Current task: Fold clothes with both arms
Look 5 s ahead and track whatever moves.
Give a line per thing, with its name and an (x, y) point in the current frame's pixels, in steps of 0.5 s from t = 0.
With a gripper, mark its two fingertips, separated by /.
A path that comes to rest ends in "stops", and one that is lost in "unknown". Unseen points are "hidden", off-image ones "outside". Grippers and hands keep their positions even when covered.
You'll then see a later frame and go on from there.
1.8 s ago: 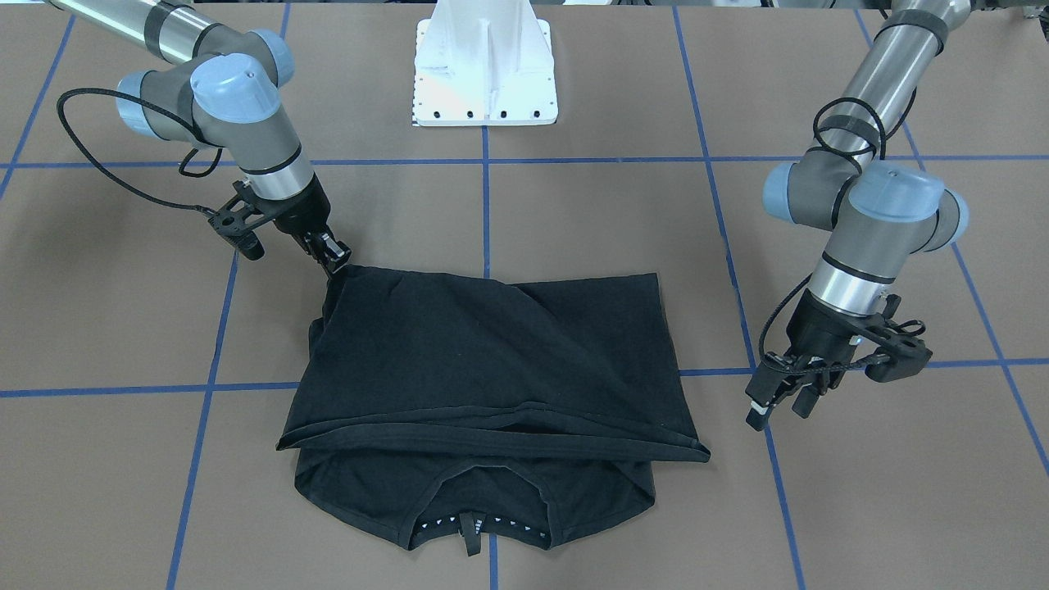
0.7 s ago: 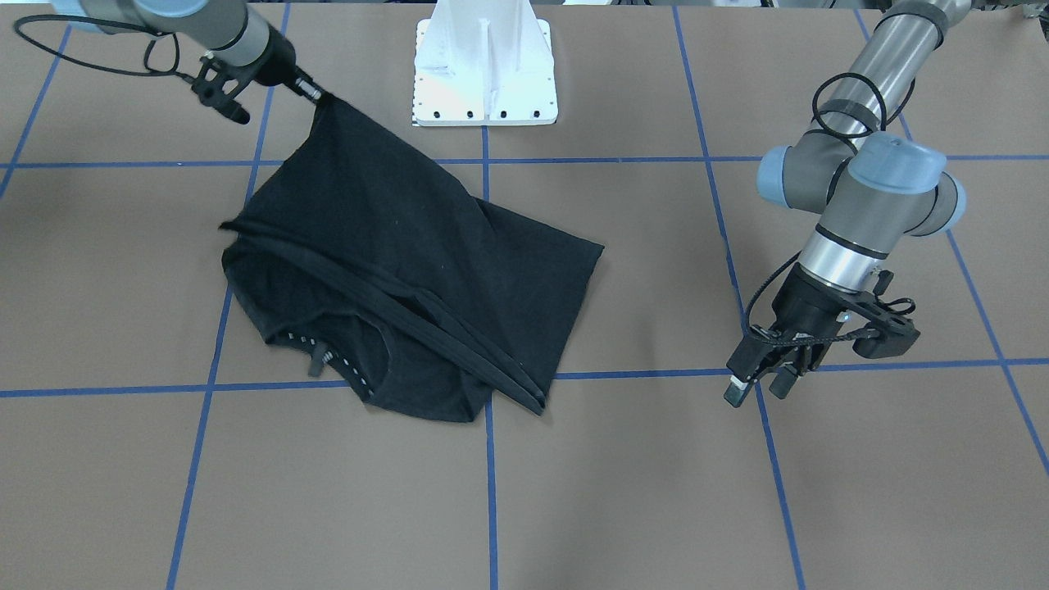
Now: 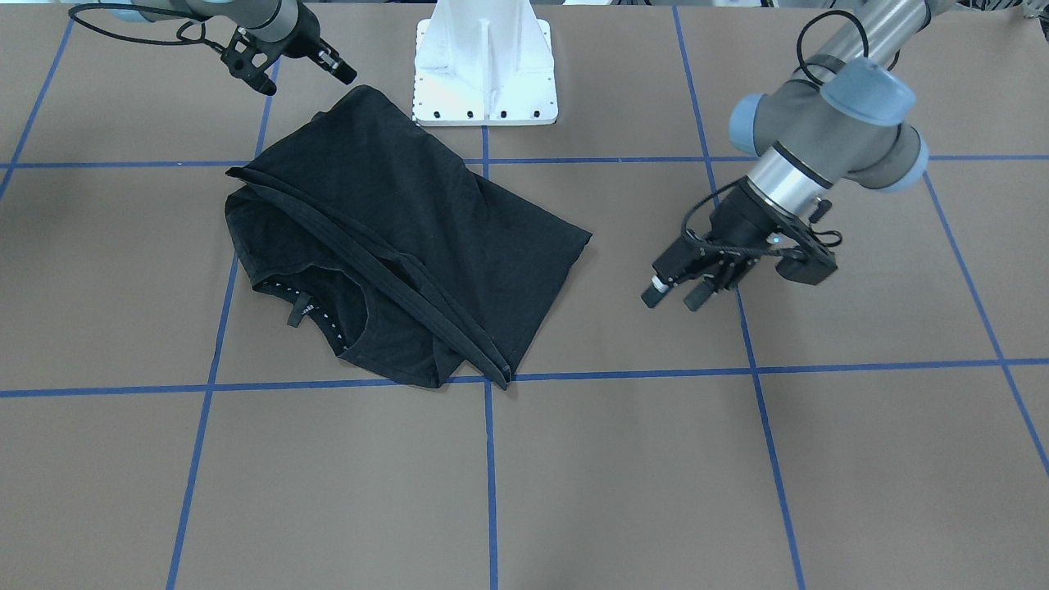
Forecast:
black t-shirt: (398, 244) (398, 244) (398, 244) (398, 244) (398, 245) (398, 246) (430, 276) (449, 303) (455, 324) (462, 345) (464, 352)
robot's left gripper: (686, 308)/(647, 304) (617, 244)/(578, 244) (593, 221)/(555, 226) (584, 225)/(552, 230) (583, 233)/(560, 237) (578, 244)/(575, 244) (609, 296)/(609, 296) (591, 428)/(590, 428) (574, 493)/(555, 496) (611, 440)/(558, 440) (661, 382)/(612, 377)
robot's right gripper: (352, 78)/(325, 55) (323, 156)/(292, 123) (296, 211)/(267, 178) (290, 218)/(262, 184) (288, 222)/(260, 188) (283, 225)/(256, 191) (279, 227)/(252, 192) (274, 230)/(248, 194) (283, 232)/(257, 198) (357, 220)/(324, 194) (413, 196)/(379, 187)

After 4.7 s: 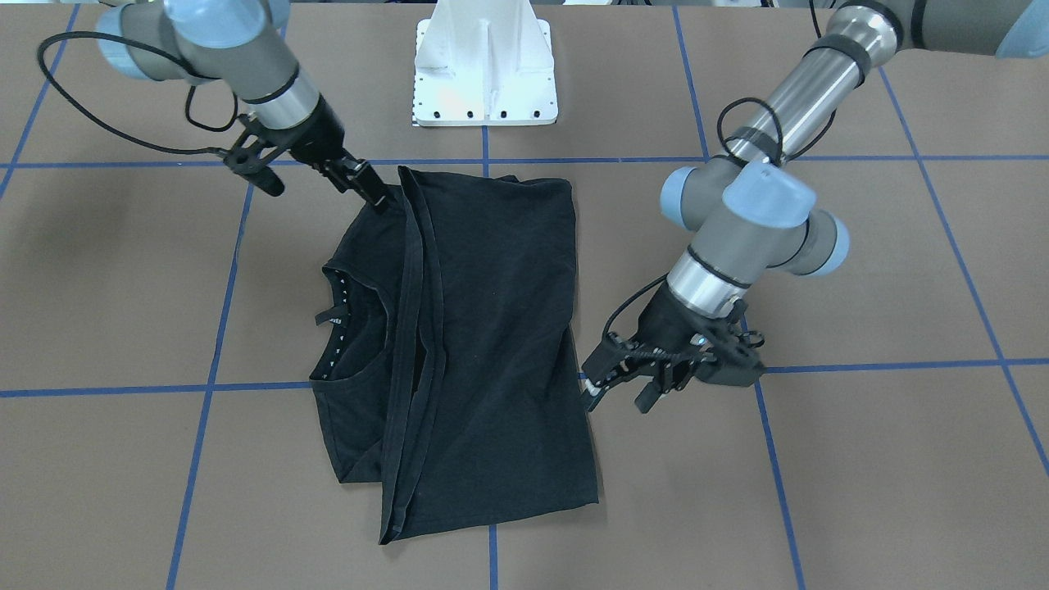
black t-shirt: (464, 352) (464, 352) (464, 352) (464, 352) (464, 352) (464, 352) (463, 350) (457, 342) (451, 333) stops
robot's left gripper: (636, 411)/(585, 408) (669, 374)/(621, 369) (677, 369)/(629, 365) stops
robot's right gripper: (383, 210)/(347, 189) (418, 191)/(384, 188) (415, 188)/(387, 193) (426, 194)/(401, 199) (422, 194)/(402, 199) (408, 198)/(407, 199) (380, 187)/(379, 187) (381, 174)/(372, 174) (403, 175)/(351, 176) (410, 209)/(369, 211) (400, 221)/(378, 224)

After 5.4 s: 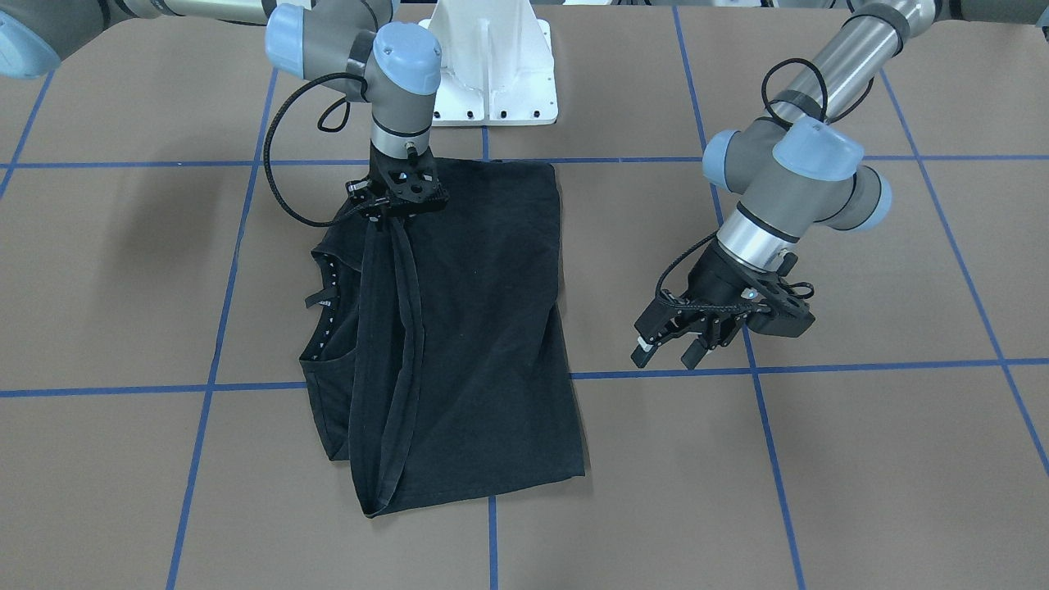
robot's right gripper: (402, 224)/(379, 228) (405, 229)/(383, 232) (393, 234)/(393, 234) (369, 232)/(368, 232) (360, 221)/(359, 221) (379, 229)/(331, 227) (390, 287)/(331, 284) (398, 318)/(339, 317) (361, 325)/(301, 327) (286, 318)/(221, 324) (301, 317)/(236, 313)

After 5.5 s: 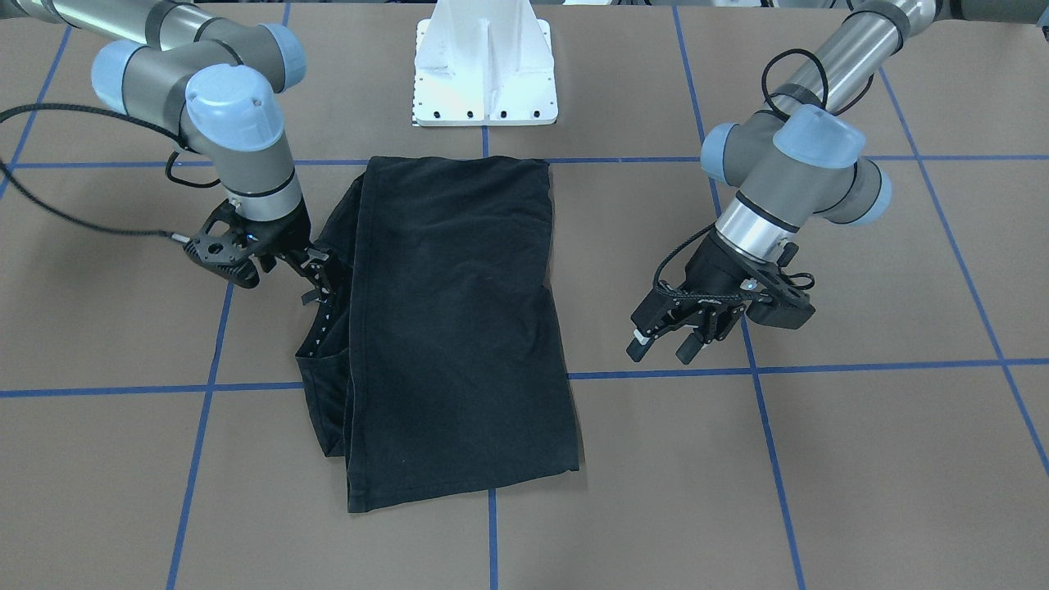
robot's left gripper: (678, 360)/(632, 356) (664, 345)/(617, 336) (635, 316)/(587, 299) (638, 308)/(591, 288) (642, 307)/(595, 289) (644, 307)/(597, 289) (646, 307)/(599, 289) (650, 307)/(604, 289) (647, 300)/(602, 283) (622, 226)/(590, 216) (579, 165)/(549, 166)
robot's right gripper: (333, 288)/(290, 257) (346, 244)/(326, 207) (361, 200)/(340, 167) (371, 187)/(349, 158) (372, 191)/(350, 164) (376, 194)/(353, 170) (376, 198)/(355, 176) (367, 194)/(363, 190) (366, 192)/(365, 190) (365, 187)/(364, 186) (368, 178)/(367, 177)

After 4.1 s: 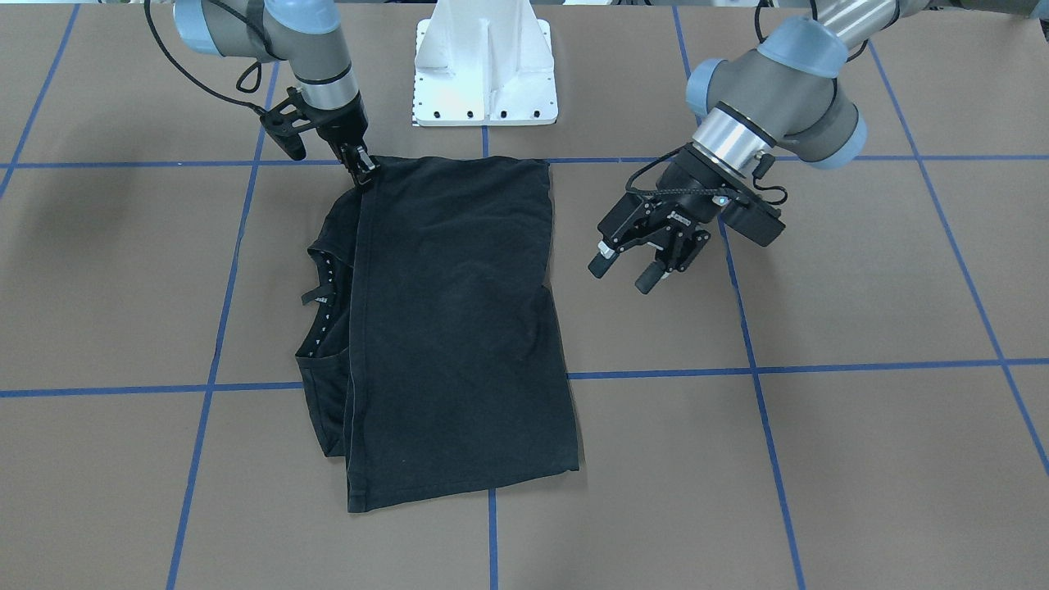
black t-shirt: (444, 329) (444, 329) (444, 328) (444, 328) (444, 328) (444, 328) (444, 328) (443, 319) (440, 307) (438, 294) (442, 328)
robot's left gripper: (638, 290)/(595, 274) (611, 207)/(581, 199) (571, 156)/(541, 157) (559, 155)/(531, 156) (556, 171)/(530, 173) (546, 177)/(520, 179) (539, 178)/(522, 180) (531, 174)/(528, 174) (530, 165)/(528, 165) (521, 131)/(519, 131) (526, 199)/(524, 199)
robot's right gripper: (365, 190)/(364, 189) (366, 185)/(364, 184) (369, 177)/(368, 176) (369, 177)/(368, 176) (369, 177)/(368, 176) (369, 177)/(368, 176) (370, 177)/(369, 176) (371, 178)/(370, 177) (369, 176)/(367, 174) (348, 147)/(347, 145) (334, 209)/(333, 208)

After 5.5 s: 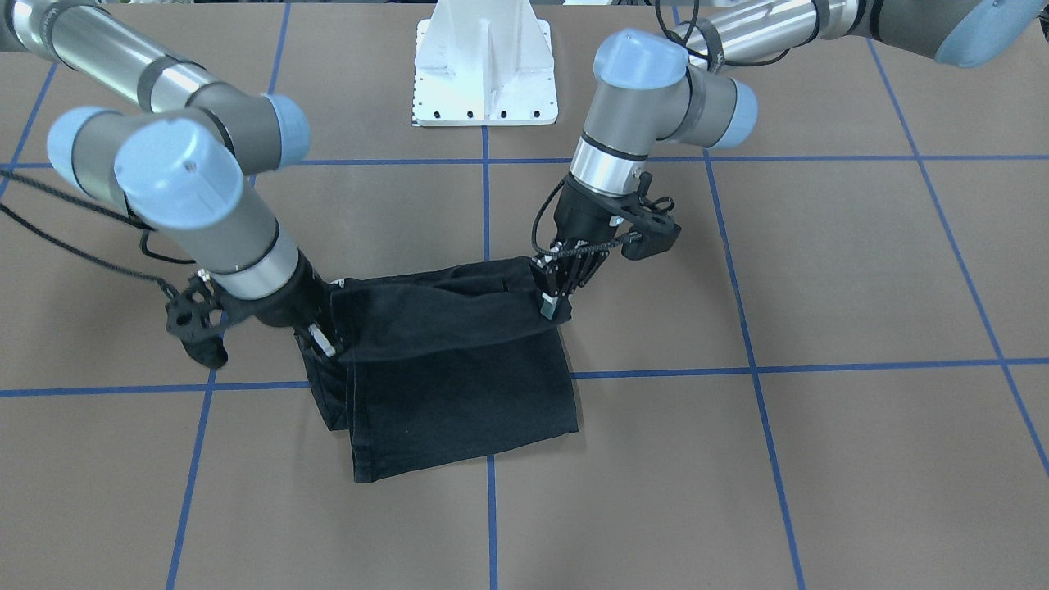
black t-shirt: (448, 365) (448, 383) stops
robot's left gripper: (550, 315)/(547, 316) (596, 430)/(581, 436) (628, 448)/(580, 466) (708, 398)/(649, 393) (880, 344)/(813, 321) outside/(976, 288) outside/(1034, 270) outside/(1034, 263) outside/(1014, 241) stops
robot's right gripper: (338, 348)/(337, 346) (340, 470)/(324, 453) (340, 507)/(295, 463) (240, 478)/(189, 446) (30, 418)/outside outside outside outside outside stops

